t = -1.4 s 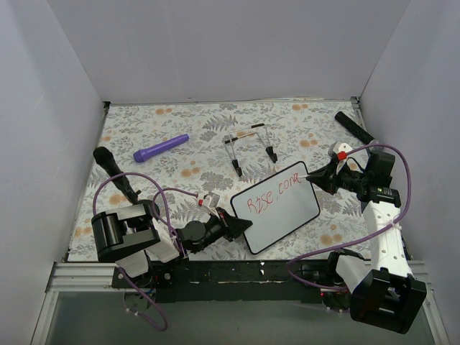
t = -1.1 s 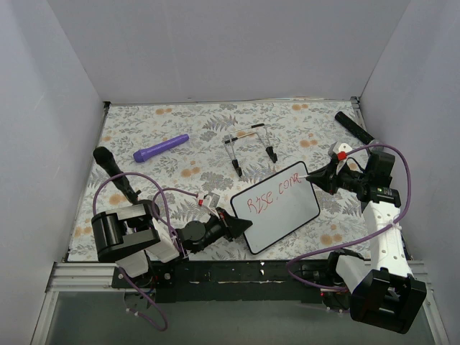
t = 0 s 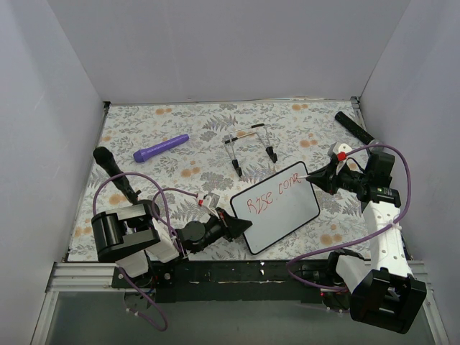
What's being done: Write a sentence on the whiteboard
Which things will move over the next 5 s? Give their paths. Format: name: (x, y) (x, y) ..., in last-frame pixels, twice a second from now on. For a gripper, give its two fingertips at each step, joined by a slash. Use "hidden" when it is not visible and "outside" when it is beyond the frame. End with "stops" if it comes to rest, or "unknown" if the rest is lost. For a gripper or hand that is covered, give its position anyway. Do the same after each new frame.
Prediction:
robot's right gripper: (307, 176)/(308, 174) (307, 176)/(308, 174) (307, 176)/(308, 175) (307, 176)/(308, 175) (310, 176)/(311, 175) (316, 175)/(318, 173) (312, 173)/(313, 171) stops

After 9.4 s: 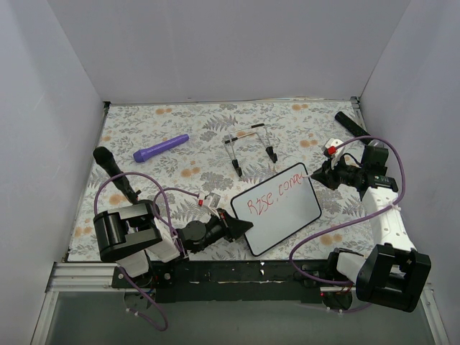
small whiteboard: (277, 208) (277, 208) (277, 208) (278, 206) (279, 197) (277, 192) stops
white marker with red ink: (315, 175) (315, 173) (316, 171) (305, 182) (288, 202) (280, 208) (275, 210) (275, 210) (276, 211) (276, 211) (286, 198)
robot's left gripper: (252, 224)/(253, 224) (252, 224)/(252, 224) (252, 224)/(252, 224) (252, 221)/(253, 222) (260, 210)/(261, 210) (258, 206)/(259, 206) stops
robot's right gripper: (312, 174)/(313, 173) (313, 173)/(314, 171) (312, 170)/(313, 169) (304, 179)/(305, 178) (283, 204)/(283, 202) (276, 209)/(276, 207) (270, 210)/(270, 208) (271, 210)/(271, 208) (271, 211)/(271, 209) (271, 211)/(271, 209) (280, 198)/(281, 196)

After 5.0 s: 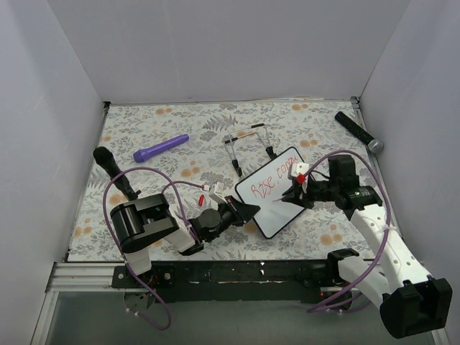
white marker with red ink: (286, 198) (281, 206) (278, 211) (279, 211) (277, 212) (275, 213) (275, 209) (274, 207) (274, 209) (275, 213) (278, 210)
robot's right gripper: (281, 198)/(281, 196) (279, 200)/(279, 198) (274, 212)/(274, 210) (275, 210)/(275, 208) (273, 213)/(273, 211) (270, 214)/(270, 212) (270, 209)/(271, 207) (270, 208)/(270, 206) (269, 210)/(269, 208) (270, 215)/(270, 213) (273, 211)/(273, 209)

